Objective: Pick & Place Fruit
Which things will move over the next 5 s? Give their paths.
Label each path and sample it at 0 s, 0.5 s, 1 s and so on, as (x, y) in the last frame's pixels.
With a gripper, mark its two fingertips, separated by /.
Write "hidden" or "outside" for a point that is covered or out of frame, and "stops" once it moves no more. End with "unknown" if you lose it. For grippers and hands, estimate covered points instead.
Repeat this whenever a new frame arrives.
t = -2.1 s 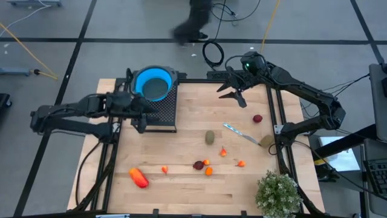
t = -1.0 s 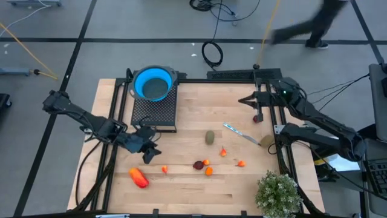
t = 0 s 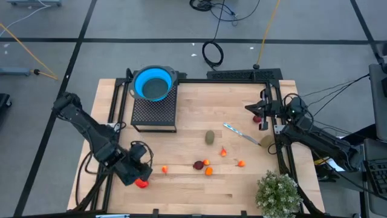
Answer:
robot's left gripper: (143, 166)/(149, 171) (127, 179)/(137, 181) (131, 177)/(141, 178) (133, 178)/(142, 179) (133, 179)/(143, 180) (133, 181)/(142, 181) (132, 182)/(145, 181) (130, 184)/(146, 182) (130, 184)/(147, 182) (129, 180)/(146, 178) (128, 178)/(145, 175)
robot's right gripper: (245, 106)/(245, 106) (245, 108)/(245, 108) (245, 111)/(245, 111) (245, 111)/(245, 111) (245, 111)/(245, 111) (245, 111)/(245, 111) (246, 115)/(246, 115) stops

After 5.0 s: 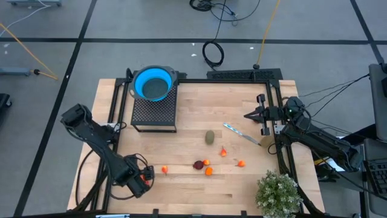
red-orange mango: (140, 176) (141, 176) (141, 176) (141, 175) (141, 175) (148, 172) (155, 169) (162, 165) (168, 151) (179, 160) (174, 195)
robot's left gripper: (128, 178)/(145, 175) (127, 177)/(144, 174) (131, 179)/(146, 176) (130, 176)/(142, 174) (135, 174)/(144, 173) (142, 168)/(150, 169) (152, 167)/(159, 169) (162, 161)/(169, 165) (169, 147)/(175, 151) (184, 152)/(185, 163) (181, 195)/(173, 206)
robot's right gripper: (244, 116)/(244, 116) (244, 117)/(244, 117) (244, 117)/(244, 117) (244, 116)/(244, 116) (244, 117)/(244, 117) (243, 112)/(243, 112) (249, 115)/(249, 115) (246, 120)/(246, 120) (244, 120)/(244, 120) (242, 126)/(242, 126) (242, 127)/(242, 127)

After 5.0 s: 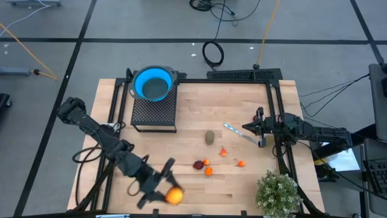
red-orange mango: (174, 195) (162, 210) (165, 208) (177, 168) (186, 150) (183, 124) (175, 95) (167, 69) (162, 59) (157, 67) (151, 75)
robot's left gripper: (181, 195)/(173, 206) (169, 212)/outside (173, 206)/(164, 217) (183, 159)/(179, 177) (190, 144)/(189, 159) (182, 116)/(190, 125) (173, 86)/(184, 92) (162, 60)/(174, 66) (157, 48)/(167, 54) (149, 57)/(157, 63) (149, 69)/(156, 75)

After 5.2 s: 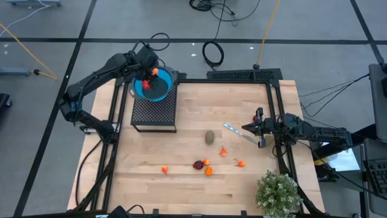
red-orange mango: (149, 79) (151, 82) (152, 85) stops
robot's left gripper: (149, 72)/(156, 79) (150, 76)/(157, 82) (151, 82)/(157, 88) (151, 81)/(157, 87) (149, 80)/(158, 88) (149, 76)/(158, 84) (158, 85)/(164, 93) (165, 105)/(168, 112) (171, 125)/(171, 129) (177, 140)/(177, 141) (176, 142)/(176, 142)

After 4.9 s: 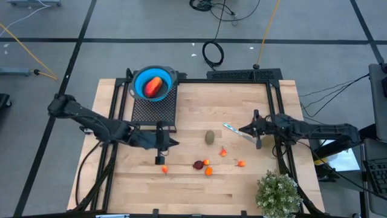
robot's left gripper: (179, 143)/(179, 144) (165, 141)/(165, 141) (157, 140)/(157, 141) (155, 132)/(155, 133) stops
robot's right gripper: (239, 130)/(239, 130) (237, 129)/(237, 129) (241, 130)/(241, 130) (243, 133)/(243, 133) (253, 136)/(253, 135) (262, 140)/(261, 136) (265, 143)/(264, 135) (267, 143)/(267, 135) (267, 143)/(267, 135) (267, 144)/(267, 131) (270, 145)/(272, 132)

